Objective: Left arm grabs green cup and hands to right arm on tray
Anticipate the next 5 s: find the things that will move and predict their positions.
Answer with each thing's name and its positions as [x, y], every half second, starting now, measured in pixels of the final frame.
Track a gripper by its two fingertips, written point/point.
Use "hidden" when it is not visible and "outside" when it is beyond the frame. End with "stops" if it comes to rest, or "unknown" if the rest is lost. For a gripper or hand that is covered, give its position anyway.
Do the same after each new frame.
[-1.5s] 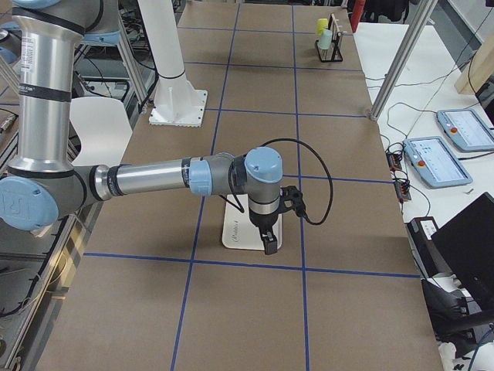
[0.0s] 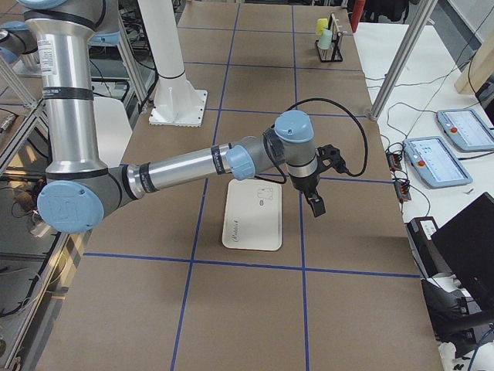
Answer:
pale green cup: [325, 39] [325, 39] [325, 39] [325, 39] [325, 39] [326, 38] [328, 34] [328, 28] [325, 21] [323, 13] [314, 12]
robot's left gripper: [325, 6]/[322, 12] [326, 23]/[324, 31] [325, 31]/[323, 40] [326, 33]/[324, 42] [326, 33]/[324, 42] [326, 34]/[324, 42] [328, 31]/[326, 37] [329, 21]/[327, 26] [326, 7]/[324, 9] [323, 10]/[323, 11] [318, 15]/[320, 14]
robot's right gripper: [304, 192]/[318, 213] [304, 192]/[317, 213] [304, 192]/[317, 213] [304, 192]/[317, 213] [304, 191]/[317, 213] [304, 191]/[317, 213] [304, 191]/[318, 212] [304, 191]/[318, 212] [305, 187]/[317, 209] [309, 151]/[315, 174] [307, 101]/[309, 124]

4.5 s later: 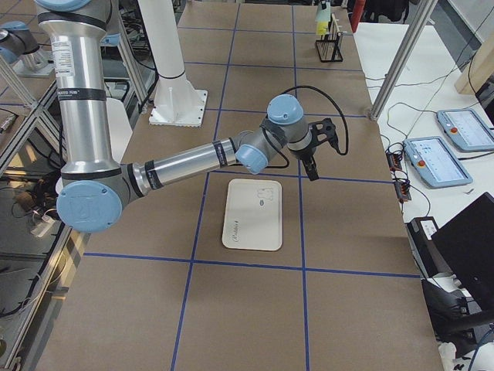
pale green cup: [323, 13] [314, 12] [306, 11] [294, 10] [279, 8] [267, 6] [263, 6] stops
robot's left gripper: [323, 10]/[323, 11] [318, 15]/[320, 14] [305, 11]/[309, 7] [297, 9]/[301, 2] [281, 7]/outside [266, 3]/outside [263, 4]/outside stops
robot's right gripper: [309, 152]/[315, 174] [307, 102]/[309, 125] [290, 56]/[293, 79] [272, 13]/[275, 36] outside/[268, 19] outside/[267, 18] outside/[265, 18] outside/[265, 14] outside/[264, 13] outside/[262, 11] outside/[261, 8]

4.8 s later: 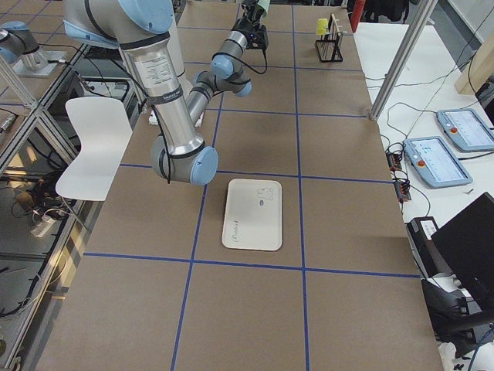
pale green cup: [262, 6] [262, 6] [261, 6] [261, 5] [260, 4] [264, 13] [282, 45] [302, 79] [314, 118] [311, 156] [298, 172]
robot's left gripper: [261, 3]/outside [261, 4]/outside [261, 4]/outside [261, 1]/outside [266, 4]/outside [270, 4]/outside [273, 5]/outside [275, 8]/outside [282, 13]/[285, 3] [294, 11]/[292, 9] outside/[290, 0]
robot's right gripper: outside/[262, 10] outside/[261, 6] [259, 0]/[260, 3] outside/[259, 0] outside [262, 11]/[262, 12] [282, 35]/[282, 36] [306, 69]/[306, 70] [317, 107]/[317, 108] [312, 153]/[312, 154] [295, 178]/[295, 179]

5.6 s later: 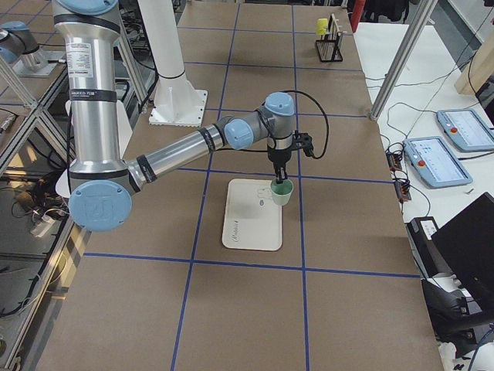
pale green cup: [282, 192] [277, 191] [272, 191] [267, 194] [266, 197] [266, 199] hidden hidden hidden hidden hidden
robot's right gripper: [280, 182]/[280, 183] [275, 181]/[275, 181] [269, 183]/[269, 184] [266, 185]/[266, 186] [266, 172]/[271, 186] [275, 174]/[279, 192] [268, 209]/[275, 230] [252, 235]/[255, 260] [244, 240]/[245, 266] stops

